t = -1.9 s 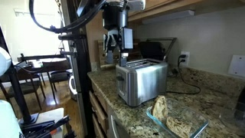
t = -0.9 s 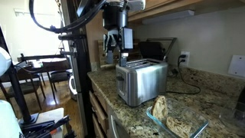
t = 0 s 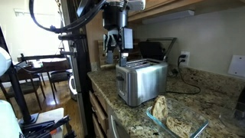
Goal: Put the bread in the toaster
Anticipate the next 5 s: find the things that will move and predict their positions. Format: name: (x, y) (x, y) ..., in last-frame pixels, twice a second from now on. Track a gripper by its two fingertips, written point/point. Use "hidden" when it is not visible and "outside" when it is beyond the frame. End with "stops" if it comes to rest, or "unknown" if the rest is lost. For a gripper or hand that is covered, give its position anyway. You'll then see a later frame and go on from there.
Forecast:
black robot gripper: (109, 63)/(123, 66) (109, 63)/(123, 66) (109, 63)/(123, 66) (112, 65)/(125, 69) (114, 67)/(127, 71) (115, 69)/(128, 74) (117, 72)/(130, 77) (122, 75)/(135, 81) (129, 77)/(142, 83) (135, 79)/(149, 86) (137, 81)/(152, 89)

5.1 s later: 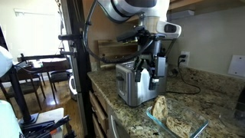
black robot gripper: (137, 81)/(152, 89) (137, 84)/(152, 92) (141, 86)/(156, 95) (143, 87)/(158, 96) (143, 87)/(158, 96) (147, 89)/(163, 99) (154, 93)/(171, 103) (157, 96)/(174, 107) (156, 96)/(174, 107) (155, 96)/(172, 107) (154, 97)/(171, 108)

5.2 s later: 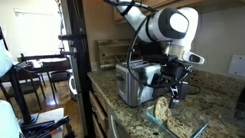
slice of bread: (162, 110) (163, 110) (163, 110) (164, 110) (165, 110) (166, 101) (163, 90) (163, 86) (162, 81) (161, 77) (158, 70)
black robot gripper: (154, 97)/(171, 108) (156, 100)/(169, 109) (158, 102)/(167, 110) (160, 103)/(166, 108) (162, 103)/(165, 106) (163, 94)/(166, 97) (160, 84)/(162, 87) (159, 80)/(162, 83) (159, 76)/(161, 79) (157, 72)/(160, 74) (153, 65)/(156, 67)

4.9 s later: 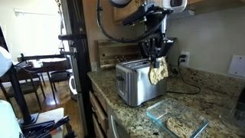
slice of bread: (158, 71) (151, 64) (134, 55) (125, 49) (127, 52) (129, 53) (128, 51) (128, 50) (131, 51) (134, 52) (138, 54)
black robot gripper: (154, 66)/(157, 68) (146, 60)/(149, 61) (129, 52)/(131, 53) (119, 46)/(122, 46) (121, 48)/(124, 49) (123, 49)/(126, 50) (123, 49)/(126, 49) (123, 48)/(125, 48) (126, 49)/(129, 49) (130, 50)/(132, 50) (134, 51)/(136, 51)

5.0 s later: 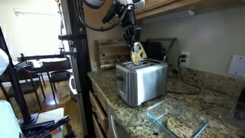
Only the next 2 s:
slice of bread: (138, 54) (141, 54) (144, 55) hidden hidden
black robot gripper: (134, 51)/(136, 51) (137, 52)/(139, 52) (139, 52)/(142, 52) (139, 53)/(144, 52) (137, 51)/(146, 49)

